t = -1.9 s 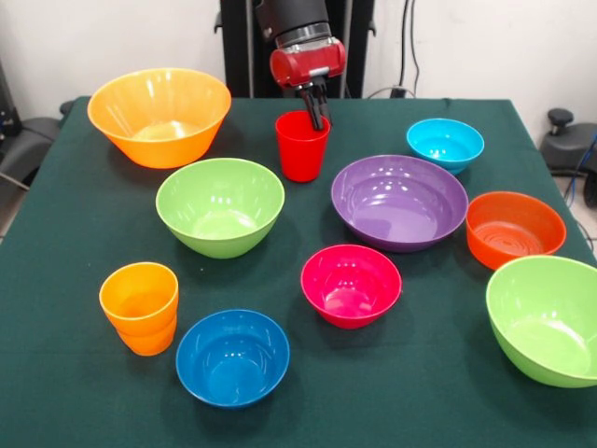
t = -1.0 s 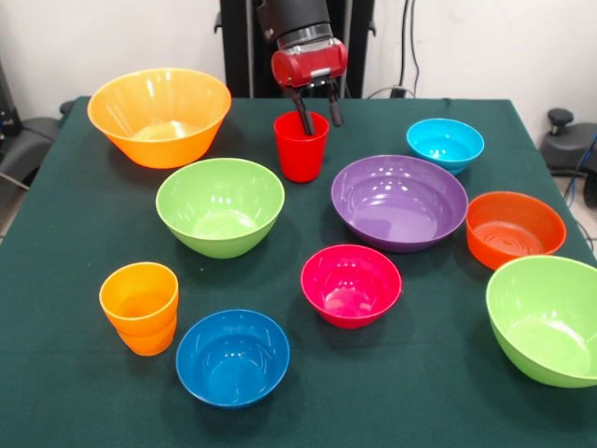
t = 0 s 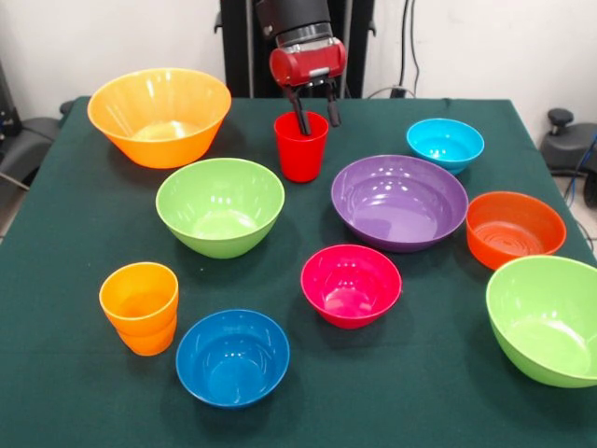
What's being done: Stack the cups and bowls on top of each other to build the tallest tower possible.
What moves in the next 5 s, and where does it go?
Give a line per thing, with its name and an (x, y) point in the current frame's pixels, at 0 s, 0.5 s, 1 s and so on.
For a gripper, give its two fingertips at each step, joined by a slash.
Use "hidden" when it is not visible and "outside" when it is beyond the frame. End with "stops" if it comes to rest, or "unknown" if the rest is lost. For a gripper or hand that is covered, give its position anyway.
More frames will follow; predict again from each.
gripper: (338, 124)/(316, 130) (343, 121)/(320, 127) (344, 113)/(319, 119) (348, 105)/(322, 111) (361, 109)/(335, 115) (347, 132)/(319, 138) (312, 134)/(281, 139) (266, 133)/(231, 136) (258, 169)/(222, 175) (290, 199)/(256, 210) (271, 221)/(236, 230)

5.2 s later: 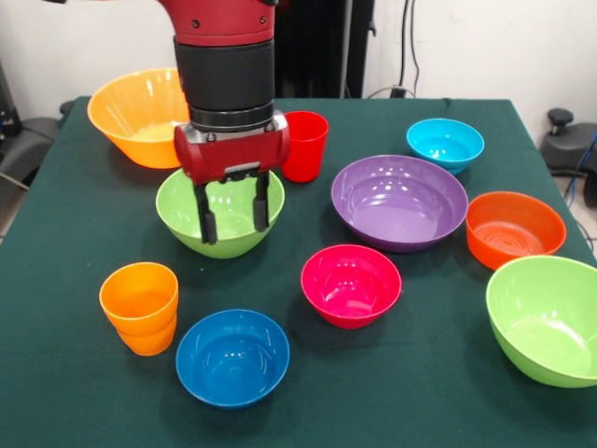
orange cup: (141, 307) (141, 307) (141, 307) (141, 307) (134, 307) (138, 301) (154, 288) (174, 290) (177, 292) (174, 292) (166, 293)
gripper: (261, 230)/(224, 239) (227, 254)/(186, 263) (191, 265)/(150, 274) (180, 268)/(140, 276) (162, 267)/(123, 274) (164, 257)/(126, 265) (200, 258)/(165, 268) (255, 257)/(221, 270) (271, 259)/(237, 274) (256, 271)/(222, 286) (212, 287)/(179, 299)

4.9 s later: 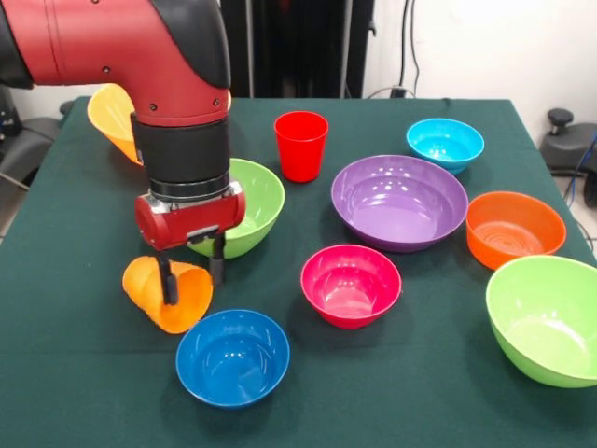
orange cup: (169, 293) (156, 293) (138, 288) (128, 277) (132, 275) (146, 276) (157, 276) (174, 259) (192, 225) (221, 172) (214, 113)
gripper: (222, 287)/(188, 299) (190, 282)/(158, 292) (153, 270)/(120, 278) (131, 267)/(97, 274) (134, 278)/(100, 285) (128, 290)/(116, 293) (133, 292)/(133, 292) (145, 281)/(145, 281) (162, 251)/(162, 251) (196, 201)/(196, 201) (191, 133)/(191, 133)

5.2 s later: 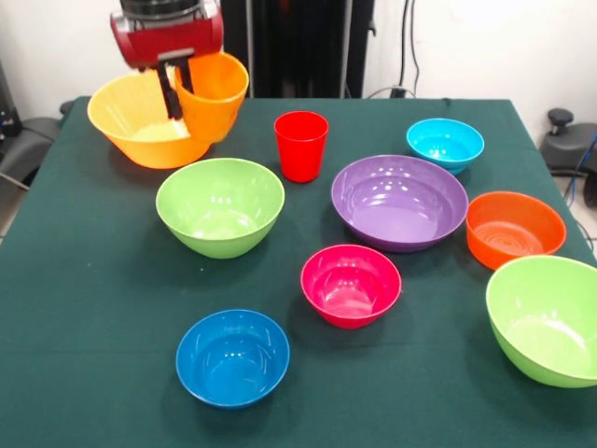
orange cup: (212, 95) (226, 56) (248, 32) (270, 24) (284, 34) (287, 49) (291, 58) (294, 59) (295, 58) (301, 60) (312, 64)
gripper: (189, 117)/(189, 117) (201, 80)/(201, 80) (224, 51)/(224, 51) (248, 42)/(248, 42) (265, 52)/(265, 52) (267, 69)/(267, 69) (270, 78)/(270, 78) (275, 78)/(275, 78) (276, 77)/(276, 77) (284, 78)/(284, 78) (293, 83)/(293, 83)

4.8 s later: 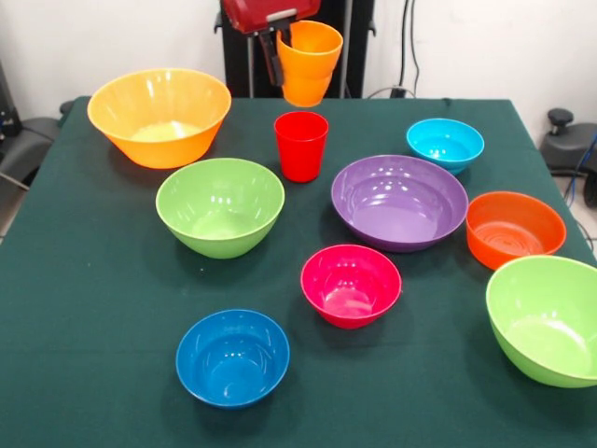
orange cup: (309, 62) (316, 67) (314, 70) (312, 78) (314, 87) (319, 95) (318, 99) (312, 100) (305, 100) (300, 100) (295, 100)
gripper: (292, 81)/(292, 81) (299, 86)/(299, 86) (296, 88)/(296, 88) (292, 95)/(292, 95) (299, 107)/(299, 107) (306, 114)/(306, 114) (304, 117)/(304, 117) (296, 118)/(296, 118) (289, 117)/(289, 117) (284, 117)/(284, 117) (278, 117)/(278, 117)

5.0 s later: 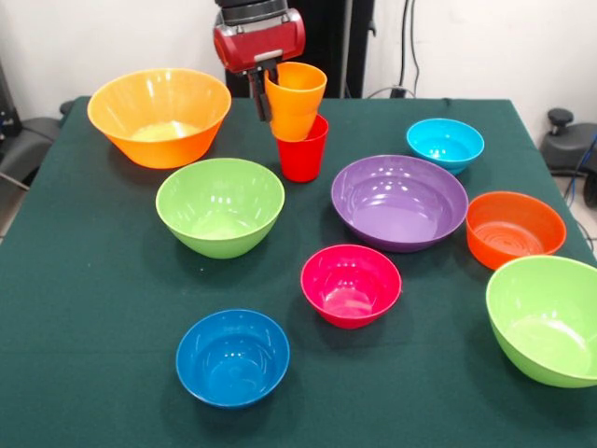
orange cup: (295, 100) (291, 98) (291, 90) (289, 78) (285, 74) (287, 74) (293, 76) (291, 75) (291, 74) (299, 74) (301, 74)
gripper: (278, 117)/(278, 117) (275, 115)/(275, 115) (277, 107)/(277, 107) (273, 92)/(273, 92) (269, 90)/(269, 90) (274, 93)/(274, 93) (279, 92)/(279, 92) (278, 91)/(278, 91) (278, 91)/(278, 91) (287, 91)/(287, 91) (288, 91)/(288, 91)

